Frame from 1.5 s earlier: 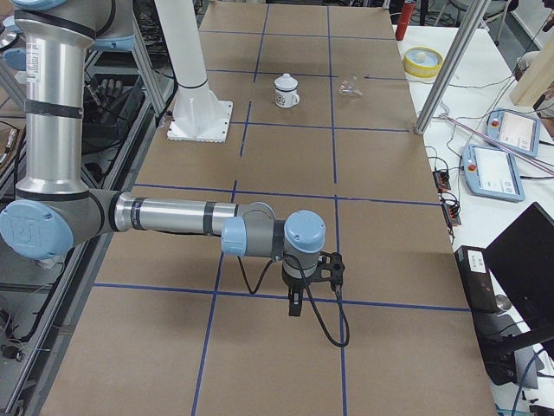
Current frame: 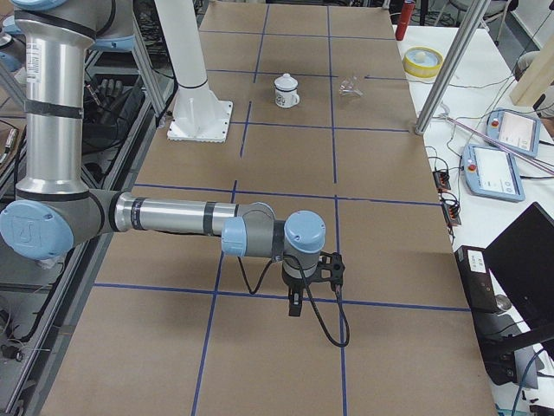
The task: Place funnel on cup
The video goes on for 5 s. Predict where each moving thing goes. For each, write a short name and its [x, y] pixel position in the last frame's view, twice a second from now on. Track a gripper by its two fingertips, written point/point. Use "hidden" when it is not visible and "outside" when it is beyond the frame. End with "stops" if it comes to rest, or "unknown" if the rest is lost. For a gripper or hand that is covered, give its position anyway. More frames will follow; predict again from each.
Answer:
white cup lid with knob: [286, 81] [286, 81] [286, 81] [286, 81] [286, 81] [286, 81] [286, 81] [286, 81] [285, 80] [285, 75] [290, 65]
robot's left gripper: outside/[334, 5] [323, 27]/[323, 34] [312, 48]/[312, 54] [297, 66]/[298, 74] [292, 72]/[291, 80] [289, 75]/[289, 81] [286, 77]/[286, 83] [285, 79]/[284, 84] [284, 80]/[284, 83] [283, 72]/[283, 75] [289, 61]/[289, 64]

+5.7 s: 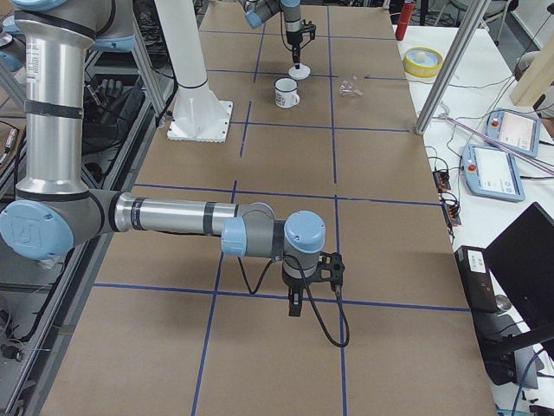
clear funnel: [350, 88] [350, 88] [350, 88] [350, 88] [350, 88] [350, 88] [350, 88] [350, 88] [351, 88] [349, 84] [338, 66]
robot's left gripper: [297, 68]/[296, 72] [299, 75]/[298, 79] [303, 69]/[302, 77] [322, 57]/[326, 65] [333, 72]/[345, 74] [340, 85]/[353, 84] [342, 86]/[355, 85] [348, 86]/[358, 84] [351, 86]/[358, 85] [356, 82]/[358, 82] [352, 61]/[353, 61]

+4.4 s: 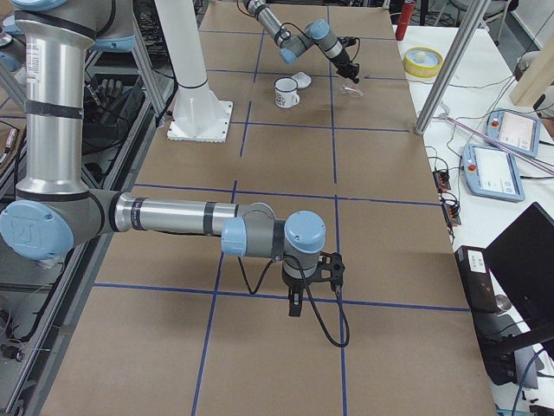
clear funnel: [351, 88] [340, 70] [329, 52] [307, 48] [285, 64] [281, 74] [282, 80] stops
robot's left gripper: [355, 84]/[357, 84] [355, 67]/[356, 67] [338, 45]/[339, 45] [306, 51]/[307, 51] [287, 72]/[288, 73] [285, 79]/[286, 80] [286, 83]/[288, 89] [285, 78]/[290, 91] [287, 69]/[292, 80] [310, 41]/[313, 52] [331, 18]/[330, 29]

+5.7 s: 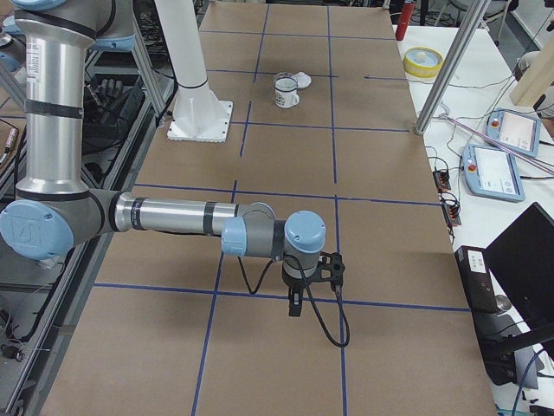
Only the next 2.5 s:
robot's left gripper: outside/[322, 1] outside/[304, 4] outside stops

